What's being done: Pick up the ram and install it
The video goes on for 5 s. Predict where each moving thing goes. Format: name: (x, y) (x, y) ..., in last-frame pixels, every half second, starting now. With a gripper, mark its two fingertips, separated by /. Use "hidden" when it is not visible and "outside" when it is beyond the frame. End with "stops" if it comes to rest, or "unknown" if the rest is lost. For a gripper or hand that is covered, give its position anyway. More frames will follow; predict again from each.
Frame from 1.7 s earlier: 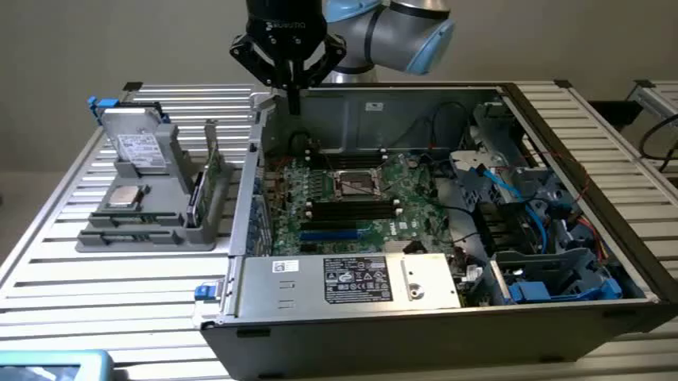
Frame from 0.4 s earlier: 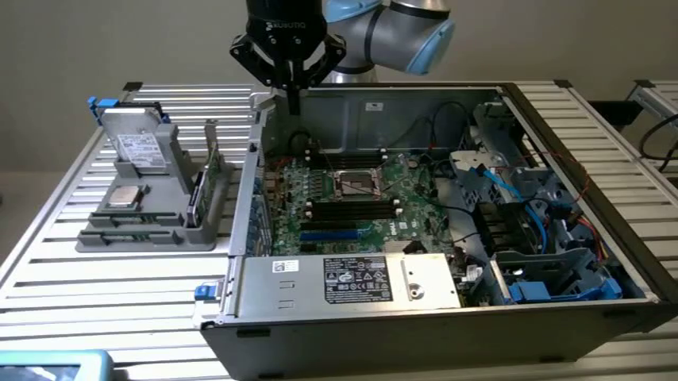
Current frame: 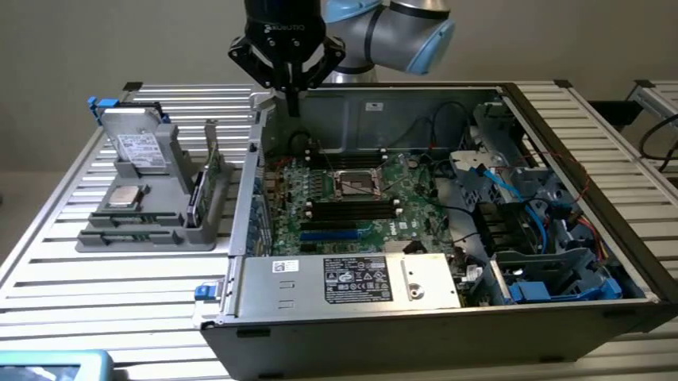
gripper: (294, 113)/(294, 113) (289, 116)/(289, 116) (278, 118)/(277, 118) (264, 119)/(264, 119) (250, 120)/(249, 120) (235, 120)/(234, 120) (218, 120)/(218, 120) (204, 122)/(204, 122) (196, 132)/(196, 132) (196, 138)/(196, 138) (201, 140)/(200, 140)

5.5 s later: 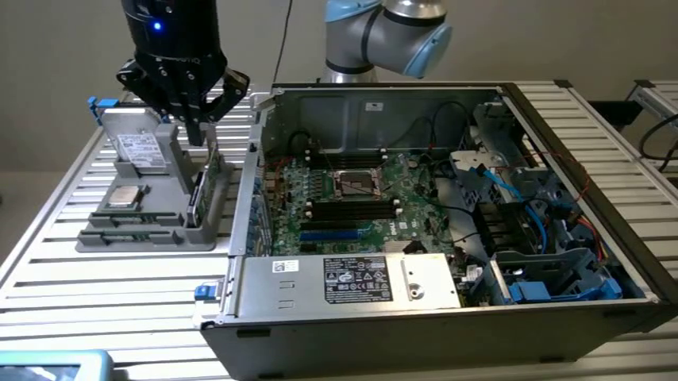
gripper: (198, 142)/(197, 142) (184, 144)/(184, 144) (168, 145)/(167, 145) (157, 146)/(156, 146) (148, 148)/(147, 148) (141, 150)/(141, 150) (131, 153)/(130, 153) (117, 157)/(117, 157) stops

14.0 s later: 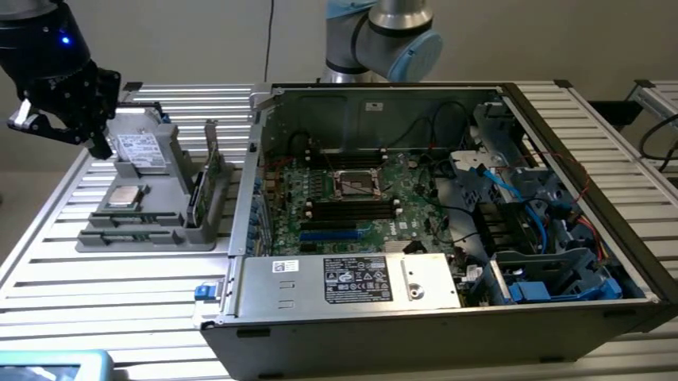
gripper: (103, 156)/(103, 156) (103, 156)/(103, 157) (103, 156)/(103, 157) (104, 157)/(104, 157) (105, 157)/(104, 157) (105, 157)/(105, 157) (105, 157)/(105, 157) (106, 157)/(105, 158) (108, 152)/(100, 163) (103, 156)/(93, 170) (103, 161)/(93, 175)

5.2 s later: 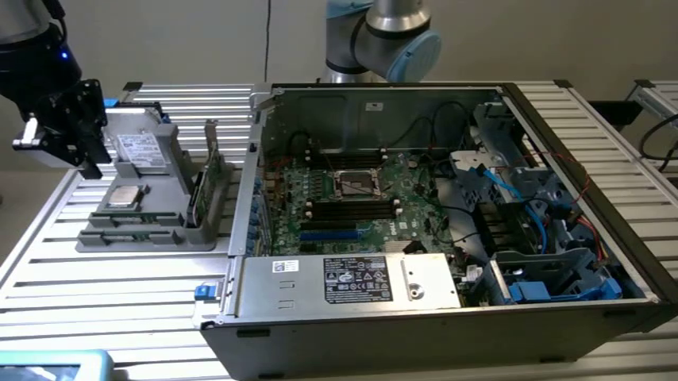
gripper: (103, 163)/(95, 178) (106, 170)/(97, 184) (108, 175)/(100, 189) (111, 179)/(104, 193) (114, 183)/(107, 198) (118, 187)/(111, 201) (121, 191)/(113, 206) (123, 196)/(116, 210) (125, 202)/(118, 217) (128, 207)/(121, 221) (131, 211)/(124, 225)

